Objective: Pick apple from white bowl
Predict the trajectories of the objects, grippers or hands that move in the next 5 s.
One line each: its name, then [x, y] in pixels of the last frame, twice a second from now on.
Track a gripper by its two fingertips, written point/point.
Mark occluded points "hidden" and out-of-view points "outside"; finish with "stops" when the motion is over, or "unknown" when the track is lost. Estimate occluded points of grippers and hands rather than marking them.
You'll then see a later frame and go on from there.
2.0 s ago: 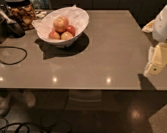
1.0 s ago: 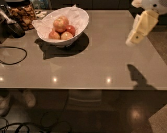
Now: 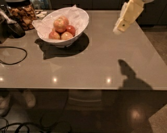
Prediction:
robot gripper: [116, 32]/[119, 0] [101, 26]/[104, 0] [96, 25]/[99, 0] [89, 27]/[92, 0] [83, 29]/[86, 0] [80, 29]/[84, 0] [78, 27]/[82, 0] [73, 25]/[77, 2] [67, 26]/[70, 3] [65, 28]/[68, 6] [64, 29]/[67, 7]

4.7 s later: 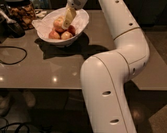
robot gripper: [64, 28]/[67, 6] [64, 29]/[68, 7] [64, 30]/[68, 9] [64, 31]/[68, 10] [63, 32]/[67, 12] [62, 33]/[66, 13] [60, 31]/[64, 17] [59, 29]/[62, 20] stops

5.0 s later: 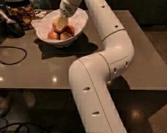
robot gripper: [58, 30]/[61, 21] [58, 32]/[62, 16] [55, 33]/[60, 13] [54, 33]/[59, 12] [56, 32]/[61, 12] [56, 32]/[61, 12] [56, 32]/[61, 12] [56, 32]/[62, 12] [56, 31]/[62, 12] stops

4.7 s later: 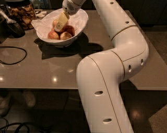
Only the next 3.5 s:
red-yellow apple: [59, 26] [59, 26] [59, 26] [59, 26] [59, 26] [58, 25] [53, 22] [49, 20]
robot gripper: [57, 30]/[63, 11] [56, 31]/[63, 13] [56, 32]/[62, 14] [56, 32]/[61, 18] [56, 31]/[61, 21] [55, 30]/[60, 20] [51, 28]/[56, 17] [47, 25]/[52, 14]

